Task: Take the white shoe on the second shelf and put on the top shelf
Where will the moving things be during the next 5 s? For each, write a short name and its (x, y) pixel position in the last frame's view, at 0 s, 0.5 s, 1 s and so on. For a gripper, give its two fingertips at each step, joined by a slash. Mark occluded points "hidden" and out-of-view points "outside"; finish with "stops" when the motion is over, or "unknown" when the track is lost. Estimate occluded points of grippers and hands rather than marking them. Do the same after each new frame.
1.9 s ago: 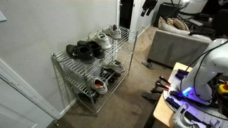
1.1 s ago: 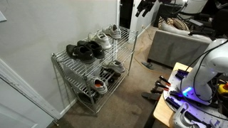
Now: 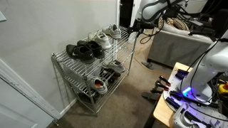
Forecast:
gripper: (137, 37)/(129, 37) (137, 37)/(128, 37) (137, 46)/(128, 46) (136, 57)/(127, 57) (130, 57)/(122, 55) (130, 56)/(122, 55) (130, 59)/(122, 57) (129, 64)/(122, 62) (127, 66)/(120, 63) (125, 66)/(118, 62) (127, 69)/(121, 67)

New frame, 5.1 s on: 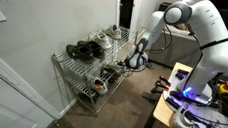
white sneaker: (114, 66) (114, 66) (118, 65) (123, 64) (127, 62) (132, 58) (132, 53) (131, 48) (129, 42) (125, 43) (120, 34)
gripper: (126, 69)/(121, 67) (125, 69)/(122, 68) (130, 67)/(129, 67) (136, 64)/(135, 64) (143, 59)/(142, 59) (149, 53)/(148, 54) (151, 50)/(150, 51) (147, 46)/(146, 46) (145, 45)/(144, 45) (140, 52)/(139, 52) (133, 46)/(132, 45)

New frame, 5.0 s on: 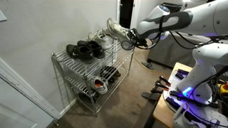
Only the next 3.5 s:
white sneaker: (120, 34) (116, 34) (111, 34) (108, 33) (108, 33) (110, 35) (112, 37) (114, 38)
gripper: (133, 46)/(132, 45) (126, 40)/(125, 39) (121, 44)/(120, 43) (121, 42)/(120, 41) (121, 41)/(120, 40) (121, 40)/(120, 40) (123, 41)/(118, 38) (124, 40)/(117, 36)

